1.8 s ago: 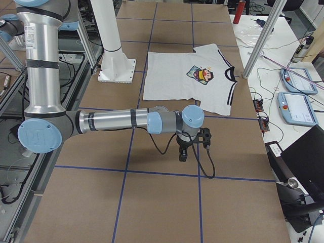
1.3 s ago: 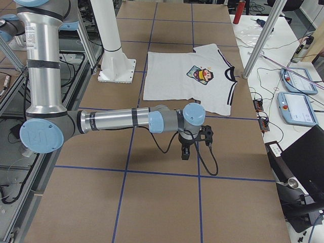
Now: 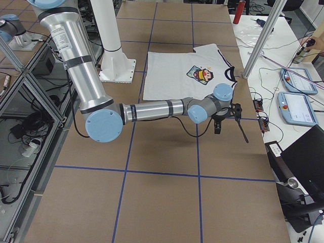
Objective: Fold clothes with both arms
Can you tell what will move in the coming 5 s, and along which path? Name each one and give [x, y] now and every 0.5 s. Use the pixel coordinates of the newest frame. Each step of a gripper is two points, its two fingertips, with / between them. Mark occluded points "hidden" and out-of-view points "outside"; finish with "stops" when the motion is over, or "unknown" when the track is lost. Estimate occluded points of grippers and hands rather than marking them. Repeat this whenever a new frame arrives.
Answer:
robot's right gripper: [216, 118]/[216, 132] [225, 112]/[226, 124] [228, 109]/[228, 120] [230, 108]/[229, 118] [230, 110]/[229, 117] [229, 112]/[229, 112] [227, 94]/[227, 94] [225, 90]/[225, 90] [228, 90]/[228, 90] [229, 89]/[229, 89] [230, 81]/[229, 86]

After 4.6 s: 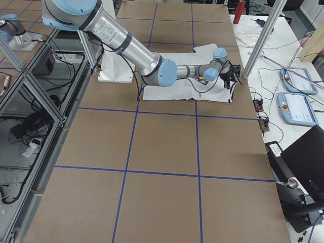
robot's left gripper: outside outside/[186, 1] [193, 10]/[191, 12] [199, 22]/[199, 25] [206, 31]/[207, 34] [213, 38]/[214, 41] [214, 42]/[214, 44] [212, 44]/[213, 46] [213, 45]/[213, 46] [215, 45]/[215, 45] [217, 52]/[217, 52]
robot's right gripper: [229, 88]/[229, 89] [230, 79]/[229, 86] [221, 81]/[220, 93] [214, 96]/[214, 109] [217, 105]/[218, 118] [215, 106]/[215, 120] [213, 108]/[213, 122] [212, 108]/[212, 122] [212, 109]/[212, 123] [212, 110]/[212, 124] [211, 111]/[211, 126]

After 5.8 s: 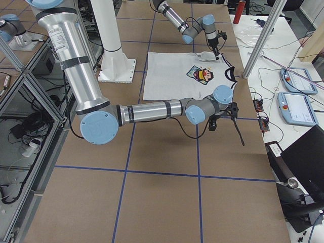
robot's left gripper: [217, 60]/[217, 60] [215, 59]/[216, 61] [204, 53]/[204, 54] [190, 44]/[190, 44] [183, 38]/[183, 37] [182, 37]/[182, 36] [182, 36]/[182, 36] [181, 35]/[181, 35] [181, 35]/[181, 34] [180, 35]/[181, 34] [176, 36]/[177, 35]
robot's right gripper: [210, 113]/[210, 128] [212, 109]/[211, 123] [203, 99]/[200, 112] [180, 89]/[174, 100] [168, 87]/[161, 96] [159, 87]/[151, 96] [149, 91]/[141, 100] [147, 94]/[140, 103] [147, 96]/[141, 102] [145, 97]/[143, 100] [144, 97]/[144, 97]

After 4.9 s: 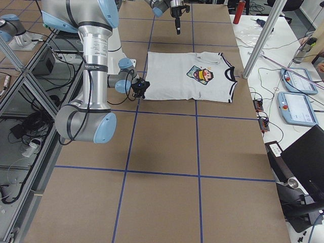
robot's left gripper: [178, 35]/[179, 35] [162, 40]/[164, 39] [152, 45]/[156, 47] [148, 46]/[152, 50] [150, 49]/[153, 53] [150, 51]/[153, 54] [150, 52]/[152, 54] [149, 51]/[151, 54] [149, 52]/[150, 54] [148, 52]/[149, 53] [147, 51]/[147, 51]
robot's right gripper: [144, 98]/[144, 98] [142, 93]/[142, 93] [141, 92]/[141, 92] stops

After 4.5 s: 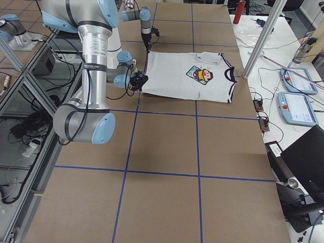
white printed T-shirt: [189, 76] [184, 75] [179, 74] [180, 74] [187, 75] [194, 76] stops
robot's left gripper: [148, 52]/[149, 53] [147, 51]/[147, 51] [139, 45]/[139, 45] [145, 37]/[145, 37] [171, 39]/[171, 39] [192, 41]/[192, 41] [202, 45]/[202, 45] [205, 49]/[205, 49] [205, 48]/[206, 49] [206, 46]/[206, 47] [202, 42]/[203, 43]
robot's right gripper: [141, 91]/[141, 91] [140, 90]/[140, 90] [131, 87]/[131, 87] [141, 82]/[141, 83] [169, 83]/[169, 83] [194, 85]/[194, 85] [209, 90]/[209, 90] [213, 95]/[213, 95] [215, 95]/[215, 96] [217, 89]/[213, 94] [197, 88]/[191, 95]

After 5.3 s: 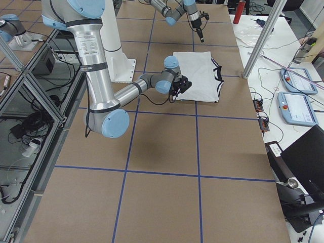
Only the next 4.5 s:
white printed T-shirt: [196, 76] [196, 76] [196, 76] [196, 76] [195, 78] [190, 80] [173, 85] [163, 88] [159, 89] [155, 90]
robot's left gripper: [202, 41]/[203, 43] [202, 41]/[203, 42] [202, 41]/[203, 42] [202, 41]/[203, 42] [202, 40]/[203, 42] [200, 39]/[200, 40] [192, 39]/[193, 39] [176, 46]/[177, 47] [165, 49]/[167, 51] [157, 56]/[160, 59]
robot's right gripper: [185, 89]/[178, 96] [179, 93]/[171, 99] [178, 95]/[171, 100] [178, 96]/[172, 100] [175, 97]/[175, 97] [165, 93]/[165, 93] [143, 87]/[143, 87] [116, 83]/[116, 83] [132, 83]/[125, 86] [170, 80]/[159, 87]

